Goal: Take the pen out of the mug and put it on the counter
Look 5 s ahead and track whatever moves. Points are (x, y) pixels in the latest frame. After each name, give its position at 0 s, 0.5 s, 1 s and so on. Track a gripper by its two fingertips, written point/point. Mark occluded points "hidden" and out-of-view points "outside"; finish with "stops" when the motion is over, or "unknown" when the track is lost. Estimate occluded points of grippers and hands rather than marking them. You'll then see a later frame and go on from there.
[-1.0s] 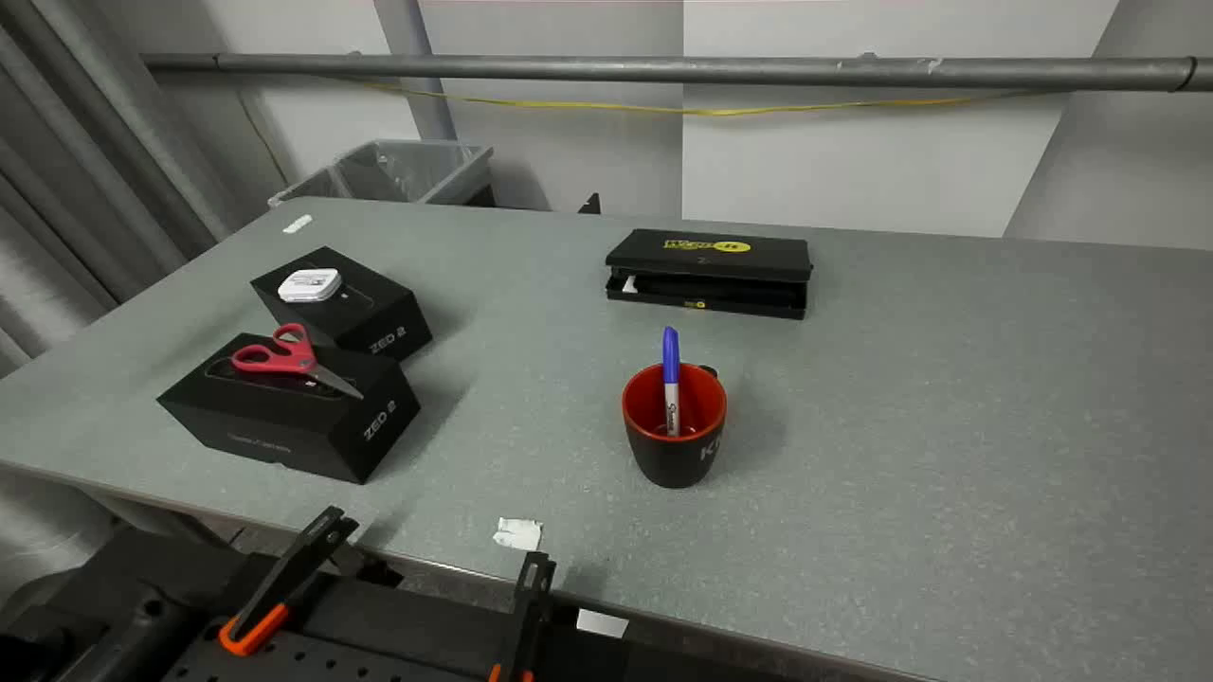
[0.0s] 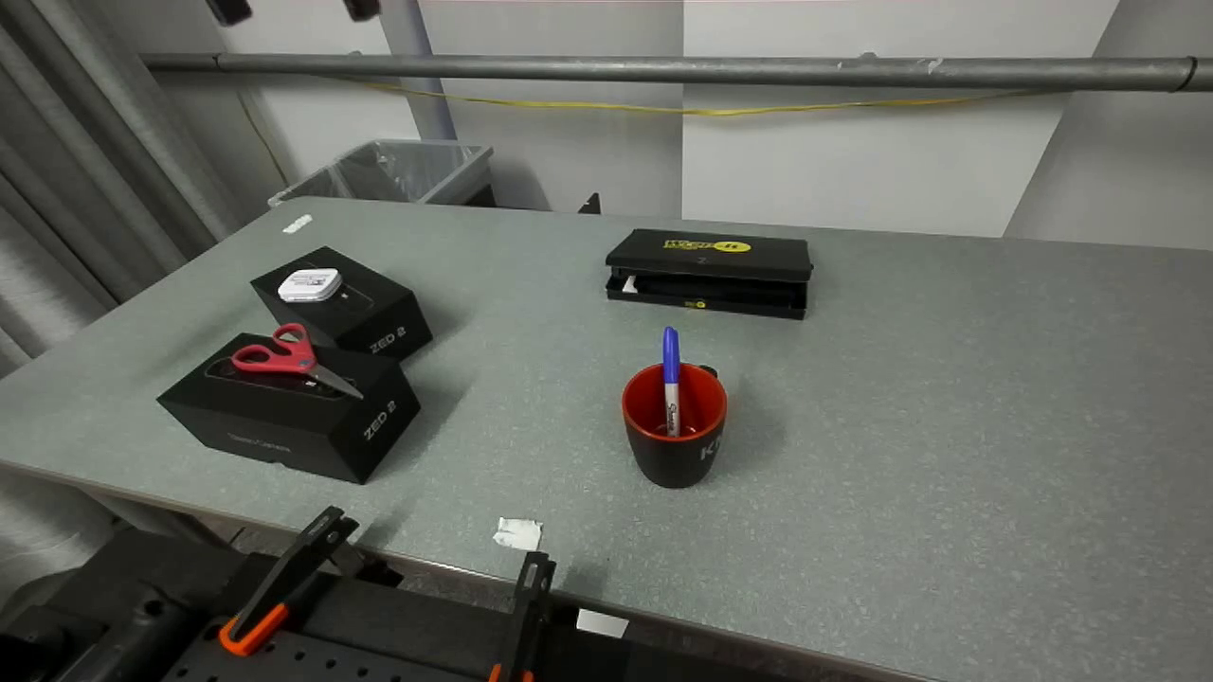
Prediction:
gripper: (373, 14)/(255, 21) (601, 141)/(469, 132) (614, 151)/(481, 140) (615, 158)/(482, 147) (653, 258)/(535, 249) (661, 304)/(548, 292) (670, 332)/(564, 322) (712, 338)/(617, 330) (726, 346)/(637, 337) (704, 350)/(656, 345) (683, 349)/(670, 348)

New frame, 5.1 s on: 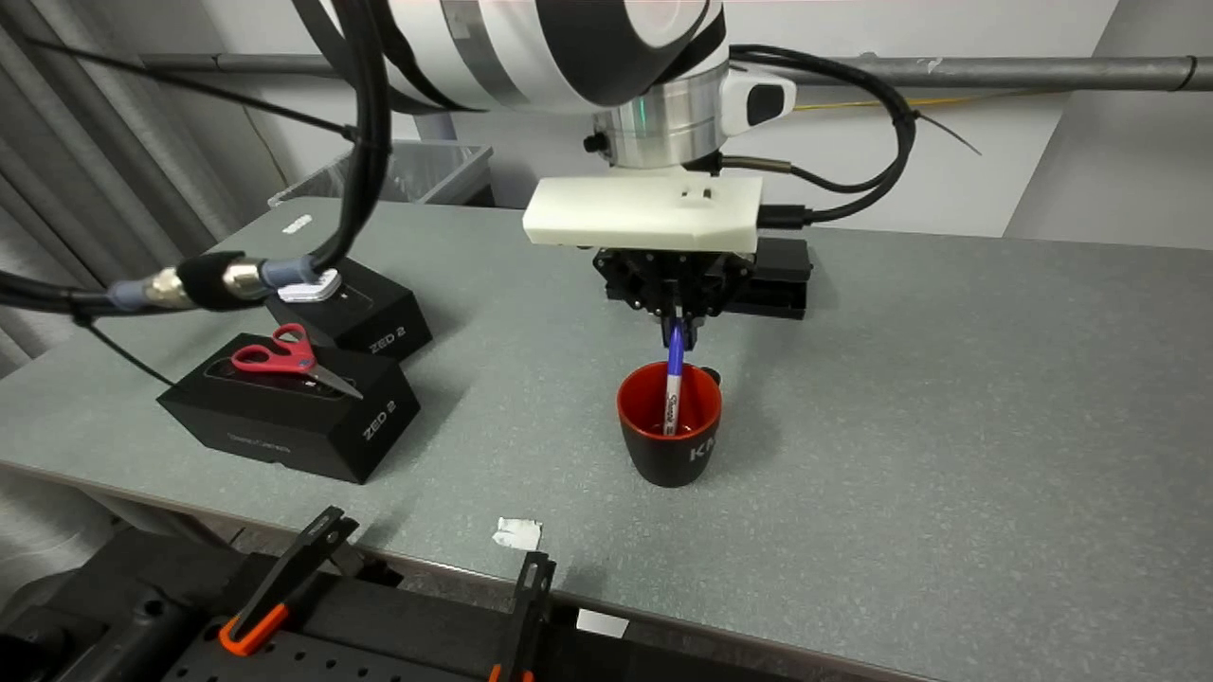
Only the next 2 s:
blue-capped marker pen: (673, 388) (638, 306) (544, 287) (511, 326) (528, 375)
gripper: (687, 343)/(674, 342) (676, 255)/(660, 253) (547, 207)/(532, 205) (522, 293)/(511, 292) (541, 328)/(530, 327)

